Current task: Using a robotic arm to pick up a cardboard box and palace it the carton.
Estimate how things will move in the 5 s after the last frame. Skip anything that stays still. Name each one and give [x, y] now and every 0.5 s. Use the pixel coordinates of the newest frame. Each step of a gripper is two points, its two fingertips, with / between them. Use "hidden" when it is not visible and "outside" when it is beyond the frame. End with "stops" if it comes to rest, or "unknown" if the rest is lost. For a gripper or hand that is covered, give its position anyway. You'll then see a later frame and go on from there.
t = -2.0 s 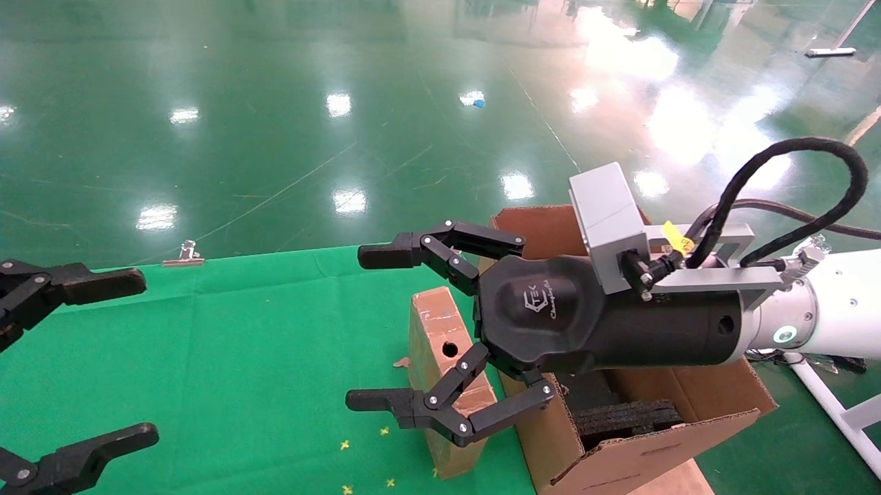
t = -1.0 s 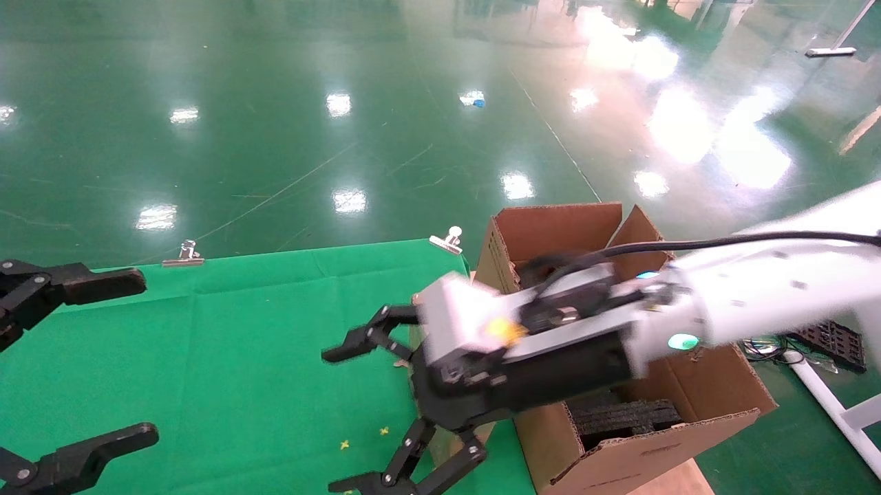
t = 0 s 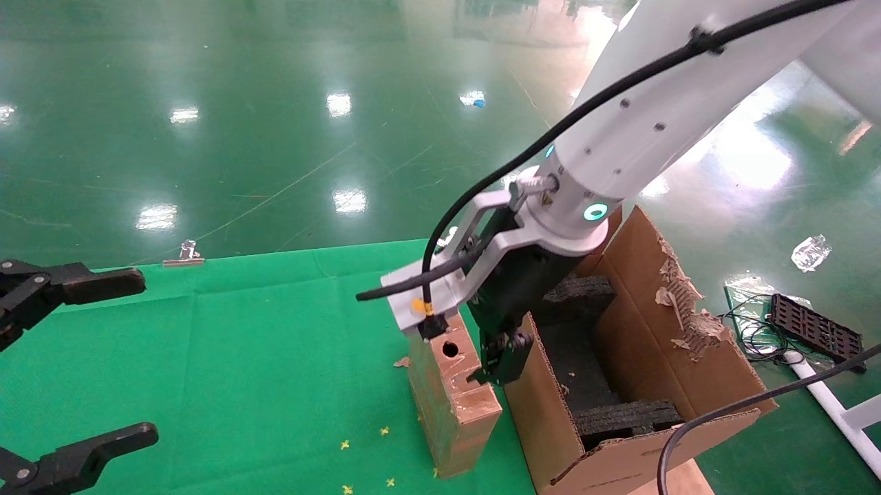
small brown cardboard box: [453, 384] [453, 384] [453, 384] [453, 384] [456, 384] [448, 380] [500, 354] [596, 314] [671, 287] [658, 310] [645, 334]
robot's left gripper: outside/[31, 348] outside/[31, 348] outside/[31, 348] outside/[31, 348] outside/[33, 349] [54, 480]/[48, 358] [73, 440]/[69, 381] [77, 416]/[76, 400] [77, 413]/[76, 403] [75, 432]/[71, 387] [60, 470]/[54, 363]
robot's right gripper: [456, 377]/[427, 312] [466, 390]/[451, 324] [438, 384]/[471, 340] [427, 389]/[465, 351] [438, 402]/[471, 364] [451, 399]/[473, 373] [477, 255]/[487, 247] [626, 195]/[636, 193] [672, 282]/[682, 281] [668, 315]/[678, 313] [655, 341]/[665, 340]

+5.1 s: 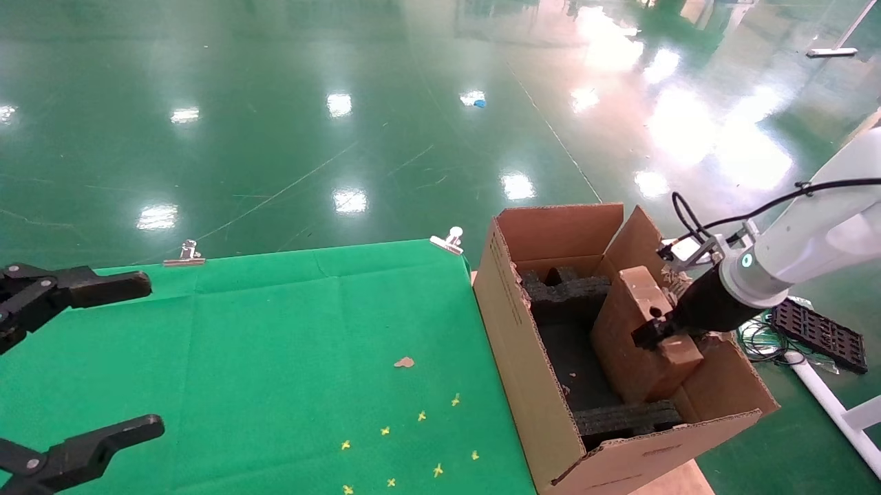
small brown cardboard box: [643, 338] [644, 340] [638, 347] [614, 378] stops
robot's left gripper: [56, 477]/[50, 359] outside/[34, 349] stops
robot's right gripper: [654, 345]/[664, 344] [650, 351]/[658, 350] [649, 347]/[664, 344] [637, 312]/[667, 306] [626, 186]/[667, 171] [559, 184]/[593, 161] [464, 234]/[489, 201] [401, 284]/[419, 233] [370, 351]/[379, 266] [368, 414]/[370, 296] [368, 407]/[371, 292]

